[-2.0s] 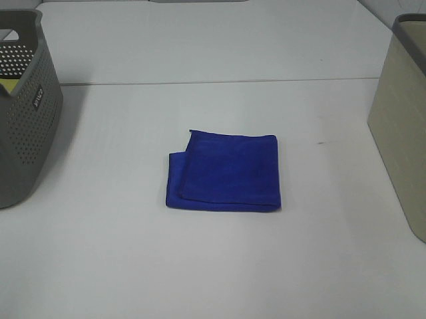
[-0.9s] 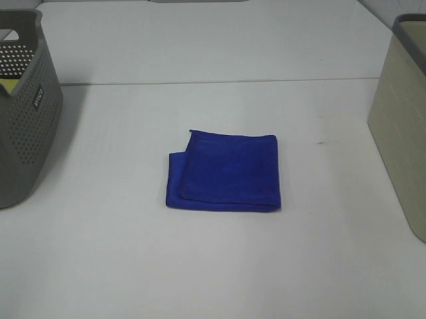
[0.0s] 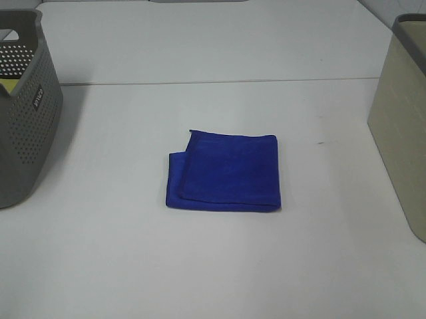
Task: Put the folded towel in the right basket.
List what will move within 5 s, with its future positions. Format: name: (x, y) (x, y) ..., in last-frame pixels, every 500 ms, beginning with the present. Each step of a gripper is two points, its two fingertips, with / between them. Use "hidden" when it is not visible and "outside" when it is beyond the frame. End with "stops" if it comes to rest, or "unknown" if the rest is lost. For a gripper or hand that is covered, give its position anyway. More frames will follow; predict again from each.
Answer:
folded blue towel: (225, 172) (225, 172) (225, 172) (225, 172) (225, 172) (225, 172) (225, 172) (225, 172) (222, 172) (210, 171) (178, 166)
black robot gripper: outside outside outside outside outside outside (277, 102)/(313, 128) (266, 124)/(300, 152) (249, 153)/(281, 178) (227, 168)/(258, 189) (197, 183)/(213, 194)

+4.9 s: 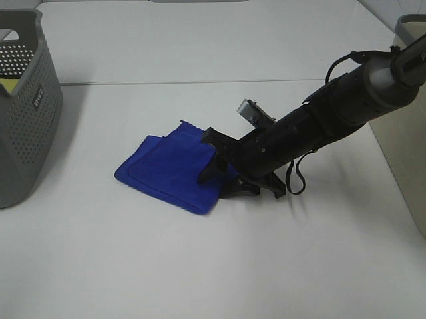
folded blue towel: (181, 167) (170, 165) (188, 145) (207, 114) (305, 24) (409, 3) hidden hidden hidden hidden hidden
black robot gripper: (198, 181)/(218, 194) (193, 188)/(199, 193) (190, 136)/(194, 141) (191, 69)/(195, 75) outside outside outside outside outside outside outside

